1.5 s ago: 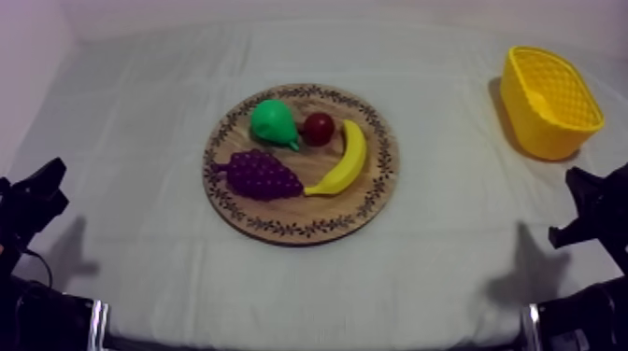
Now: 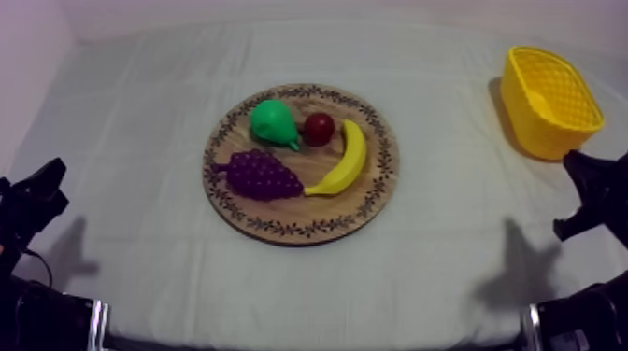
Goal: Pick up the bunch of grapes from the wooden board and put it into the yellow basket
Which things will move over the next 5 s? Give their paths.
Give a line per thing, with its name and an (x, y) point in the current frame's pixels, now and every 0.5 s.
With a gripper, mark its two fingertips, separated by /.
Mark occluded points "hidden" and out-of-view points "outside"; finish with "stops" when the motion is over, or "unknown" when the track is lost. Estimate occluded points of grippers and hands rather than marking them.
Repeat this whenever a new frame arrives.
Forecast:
robot's right gripper: (573, 164)/(574, 163) (564, 78)/(565, 77) outside outside outside (279, 37)/(279, 36) (250, 91)/(251, 89) (238, 119)/(253, 76) (242, 147)/(261, 81) (250, 172)/(267, 109) (256, 190)/(270, 131)

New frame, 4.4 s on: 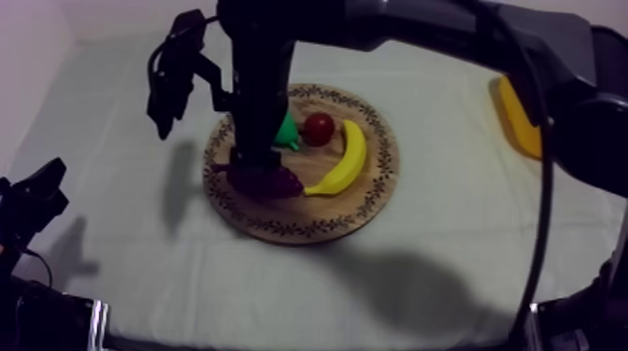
purple bunch of grapes: (261, 175) (261, 175) (261, 171) (266, 152) (305, 80) (396, 3) hidden (569, 17) (566, 66) (545, 104) (545, 115)
robot's right gripper: (249, 168)/(266, 104) (256, 187)/(270, 128) (255, 197)/(266, 147) (263, 172)/(272, 134) (297, 100)/(310, 59) outside outside (560, 11)/(593, 11) (551, 65)/(582, 64) (537, 80)/(573, 78) (566, 54)/(604, 52)

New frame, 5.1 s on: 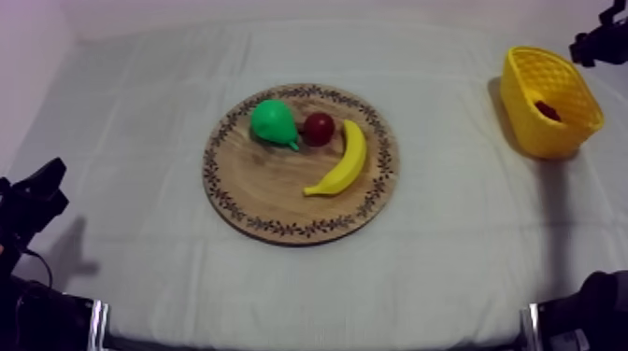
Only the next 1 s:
robot's right gripper: (576, 50)/(613, 49) (604, 68)/outside (601, 134)/(622, 130)

